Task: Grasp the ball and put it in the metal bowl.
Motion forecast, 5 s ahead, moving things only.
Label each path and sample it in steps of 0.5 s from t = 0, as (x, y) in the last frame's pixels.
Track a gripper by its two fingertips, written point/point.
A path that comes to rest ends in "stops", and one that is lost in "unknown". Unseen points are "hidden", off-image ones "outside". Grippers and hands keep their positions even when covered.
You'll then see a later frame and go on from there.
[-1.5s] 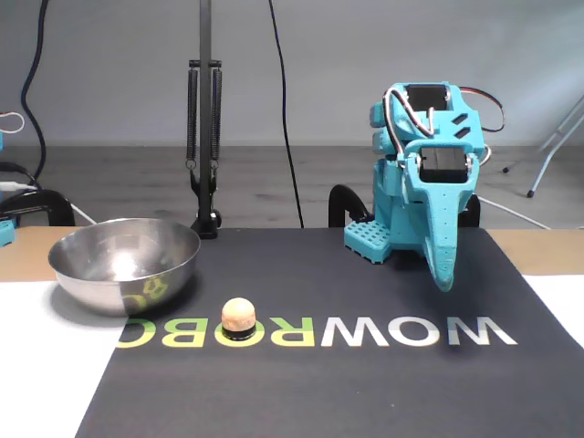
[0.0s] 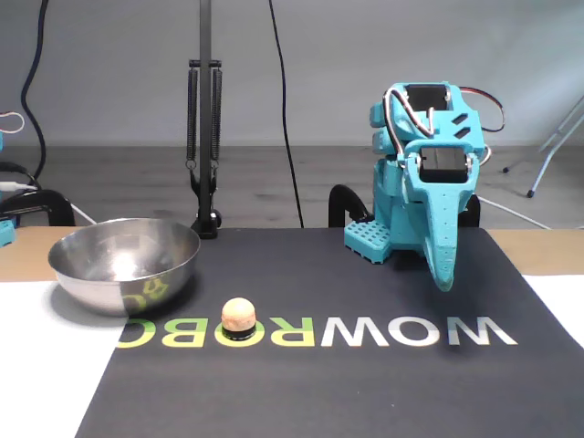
gripper: (444, 283)/(444, 282) (444, 283)/(444, 282) (444, 283)/(444, 282) (444, 283)/(444, 283) (445, 283)/(445, 283) (439, 272)/(439, 272) (433, 208)/(433, 208) (393, 184)/(393, 184) (365, 198)/(365, 198) (355, 198)/(355, 198) (351, 203)/(351, 203)

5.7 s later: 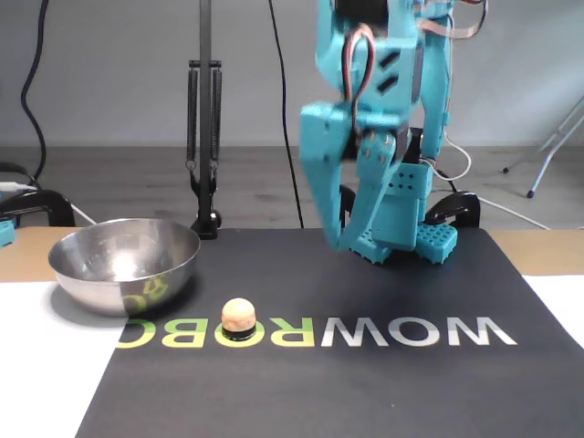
gripper: (340, 250)/(340, 250) (310, 263)/(310, 263) (292, 258)/(292, 258) (288, 260)/(332, 266) (278, 265)/(324, 272) (274, 266)/(322, 274) (275, 264)/(345, 276) (274, 264)/(347, 276) (263, 282)/(334, 295) (256, 284)/(324, 298) (227, 290)/(292, 307)

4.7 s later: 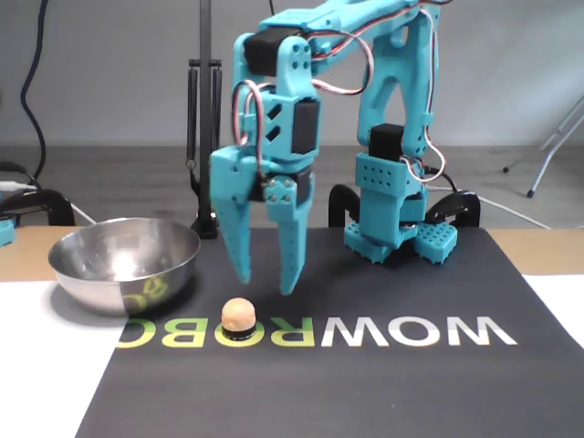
small tan ball with black base: (238, 318) (238, 318) (238, 318) (243, 319) (246, 320) (245, 320) (245, 320) (245, 320) (244, 320) (238, 307) (224, 281)
gripper: (249, 284)/(317, 298) (220, 295)/(285, 312) (221, 298)/(285, 315) (232, 311)/(297, 326) (235, 317)/(301, 331) (228, 322)/(294, 337) (232, 329)/(297, 344) (232, 330)/(296, 344) (234, 332)/(287, 344) (225, 319)/(275, 336) (223, 284)/(256, 307)

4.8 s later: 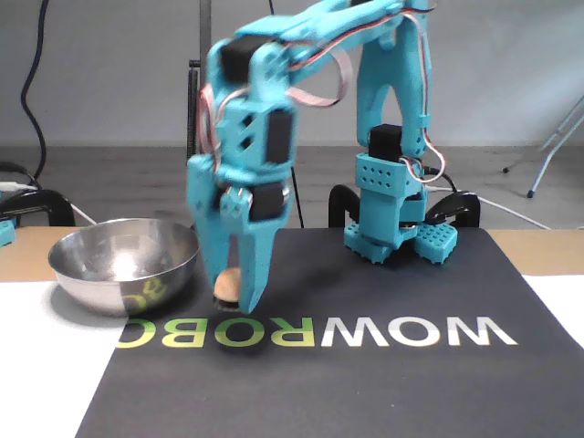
small tan ball with black base: (230, 288) (214, 269) (198, 249) (179, 229) (149, 212) (133, 229) (133, 241) stops
gripper: (220, 297)/(263, 320) (227, 276)/(245, 297) (205, 264)/(211, 284) (171, 239)/(141, 246) (153, 222)/(103, 217) (138, 247)/(85, 248) (138, 252)/(85, 255) (137, 250)/(85, 253) stops

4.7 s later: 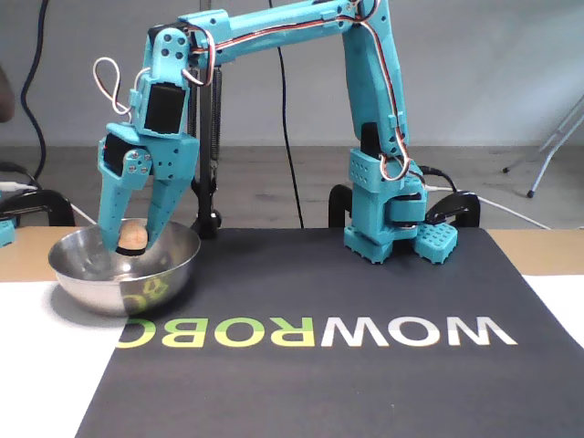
small tan ball with black base: (131, 238) (131, 238) (131, 238) (131, 238) (131, 238) (131, 238) (98, 275) (103, 273) stops
gripper: (137, 250)/(85, 253) (138, 250)/(80, 252) (138, 250)/(79, 252) (138, 250)/(79, 252) (138, 250)/(79, 252) (138, 250)/(79, 252) (138, 246)/(57, 249) (137, 251)/(110, 252) (137, 248)/(137, 248) (149, 253)/(149, 253) (189, 252)/(189, 252)

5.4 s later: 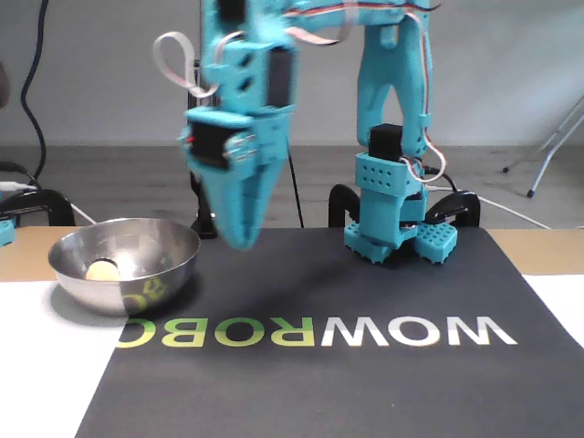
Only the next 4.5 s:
gripper: (237, 250)/(237, 250) (301, 265)/(301, 265) (394, 239)/(394, 239) (454, 235)/(454, 235) (467, 237)/(467, 237) (467, 239)/(467, 239) (463, 247)/(463, 247) (460, 255)/(460, 255) (450, 276)/(450, 276) (445, 284)/(445, 284)

